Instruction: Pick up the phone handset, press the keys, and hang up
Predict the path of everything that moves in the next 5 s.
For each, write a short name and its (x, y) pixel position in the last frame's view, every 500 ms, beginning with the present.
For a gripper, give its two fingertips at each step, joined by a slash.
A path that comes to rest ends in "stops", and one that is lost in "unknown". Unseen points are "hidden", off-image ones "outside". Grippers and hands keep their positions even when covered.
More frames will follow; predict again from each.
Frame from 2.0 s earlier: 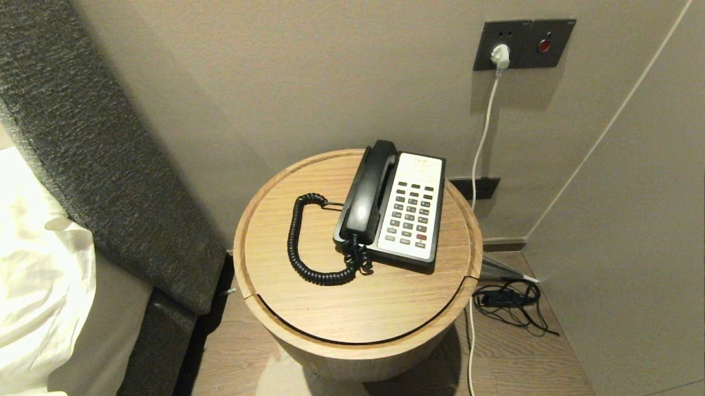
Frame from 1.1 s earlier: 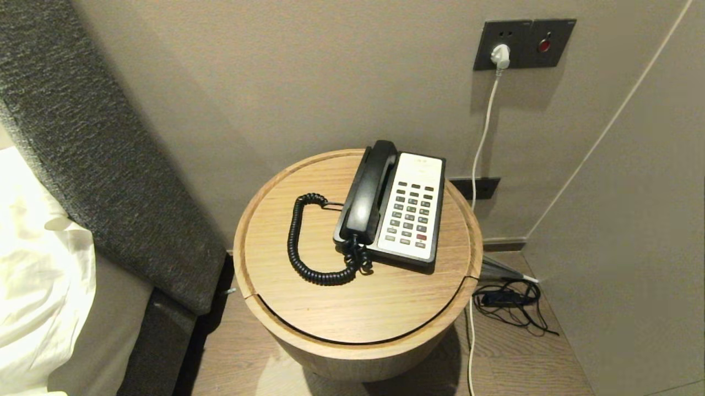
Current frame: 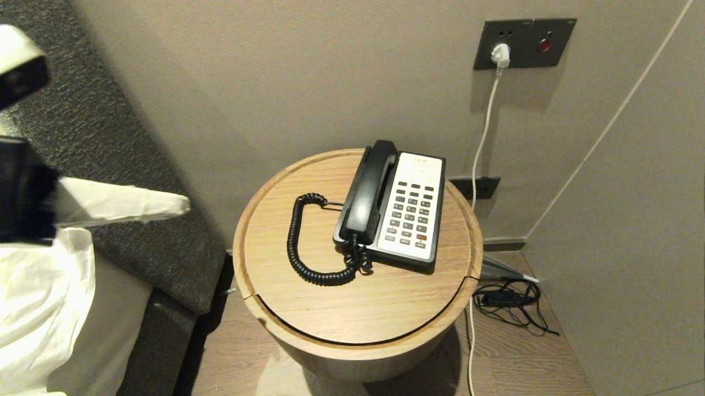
robot's left gripper: (182, 191)/(184, 191) (309, 171)/(311, 170) (341, 177)/(354, 172) (334, 179)/(371, 171) (330, 168)/(381, 173) (328, 171)/(384, 182) (333, 174)/(391, 191) stops

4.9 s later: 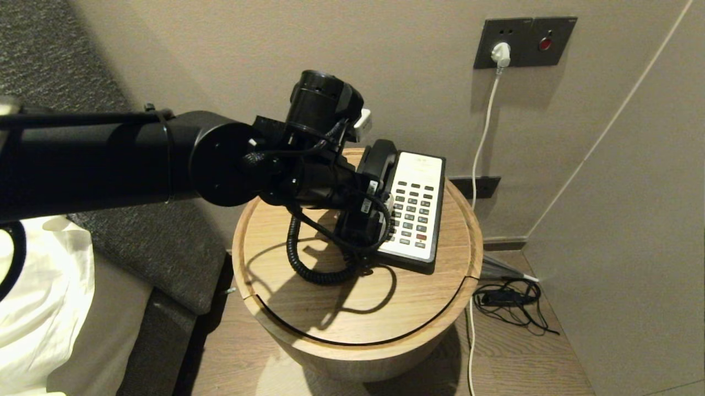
black phone handset: (368, 191) (363, 189) (357, 186) (334, 175) (290, 153) (256, 127) (246, 125) (223, 125) (215, 129) (214, 130) (209, 129)
robot's left gripper: (335, 176)/(392, 194) (347, 179)/(380, 189) (348, 176)/(371, 183) (326, 159)/(351, 165) (274, 135)/(302, 139) (236, 113)/(265, 113) (229, 111)/(257, 110) (203, 112)/(231, 110) (195, 116)/(222, 114) (194, 117)/(222, 115) (189, 118)/(217, 114)
robot's right gripper: outside outside outside outside outside outside (490, 208)/(491, 208) (417, 207)/(418, 207) (408, 209)/(409, 210) (420, 215)/(422, 215) (422, 204)/(424, 204)

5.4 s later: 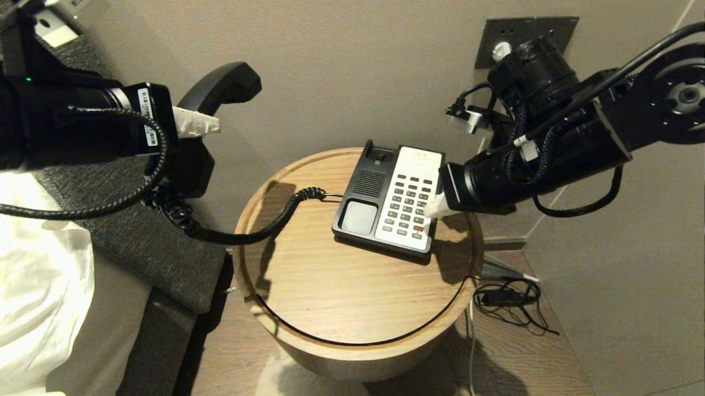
black phone handset: (205, 129) (204, 135) (204, 137) (204, 137) (204, 137) (204, 138) (205, 141) (221, 150) (241, 161) (240, 159) (227, 160)
robot's left gripper: (183, 118)/(211, 114) (183, 124)/(210, 120) (183, 126)/(211, 122) (183, 126)/(210, 122) (183, 127)/(211, 123) (184, 127)/(211, 123) (186, 132)/(213, 128) (201, 142)/(228, 139) (233, 152)/(259, 152) (223, 144)/(250, 143) (210, 146)/(237, 144)
robot's right gripper: (423, 212)/(425, 212) (413, 232)/(414, 232) (407, 236)/(408, 236) (407, 230)/(409, 230) (411, 233)/(413, 233) (414, 235)/(415, 235) (417, 231)/(419, 231) (457, 185)/(459, 185) (495, 181)/(496, 182) (451, 199)/(452, 200) (426, 224)/(427, 224)

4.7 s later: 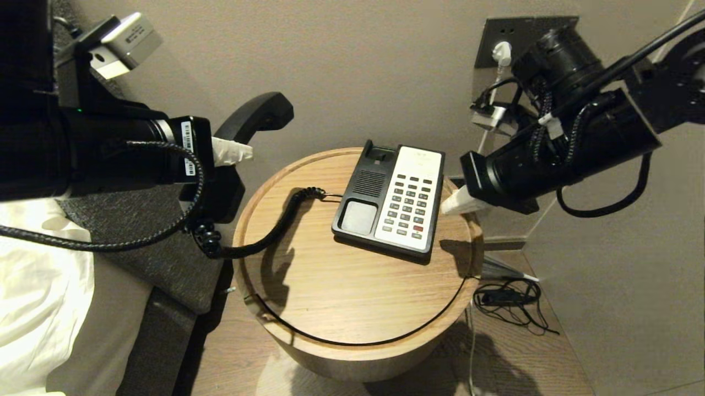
black phone handset: (237, 156) (223, 162) (215, 168) (213, 170) (210, 172) (214, 171) (275, 184) (320, 181) (359, 178) (368, 186) (369, 184)
robot's left gripper: (218, 144)/(244, 142) (205, 150)/(231, 148) (196, 157)/(222, 155) (193, 157)/(220, 154) (191, 161)/(217, 158) (191, 160)/(218, 157) (261, 170)/(287, 171) (304, 160)/(330, 164) (350, 164)/(375, 168) (356, 165)/(380, 170) (360, 171)/(383, 176)
robot's right gripper: (441, 209)/(442, 209) (423, 228)/(424, 228) (413, 231)/(415, 231) (412, 232)/(413, 232) (415, 231)/(416, 231) (428, 213)/(429, 213) (494, 184)/(495, 184) (597, 148)/(598, 149) (676, 144)/(677, 145) outside outside

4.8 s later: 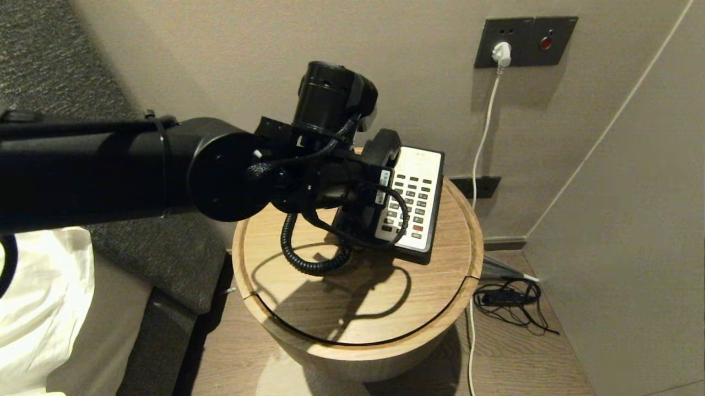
robot's left gripper: (359, 169)/(382, 174) (358, 170)/(382, 175) (356, 171)/(379, 176) (357, 174)/(380, 179) (350, 173)/(388, 183) (330, 159)/(384, 170) (288, 144)/(335, 151) (245, 117)/(248, 117) (182, 109)/(185, 109) (170, 107)/(173, 106) (169, 109)/(172, 108)
robot's right gripper: outside outside outside outside outside outside (676, 229)/(677, 229) (523, 205)/(524, 206) (435, 229)/(436, 229) (415, 233)/(416, 233) (413, 235)/(414, 235)

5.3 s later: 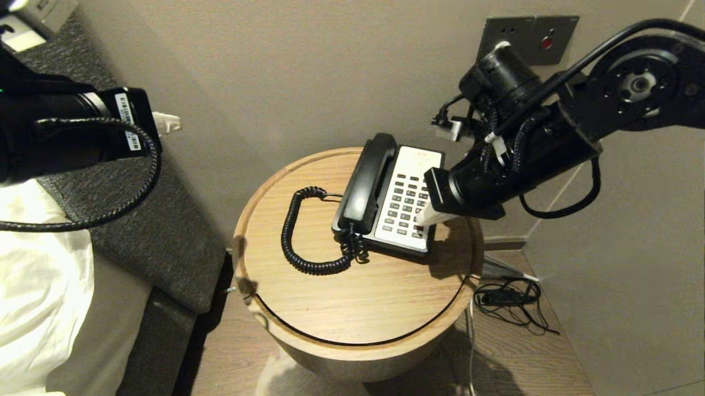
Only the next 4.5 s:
robot's left gripper: (168, 113)/(171, 113) (157, 144)/(160, 144) (79, 205)/(83, 205) outside outside outside outside outside outside outside
robot's right gripper: (416, 221)/(417, 221) (451, 194)/(453, 194) (580, 211)/(582, 212) outside outside outside outside outside outside outside

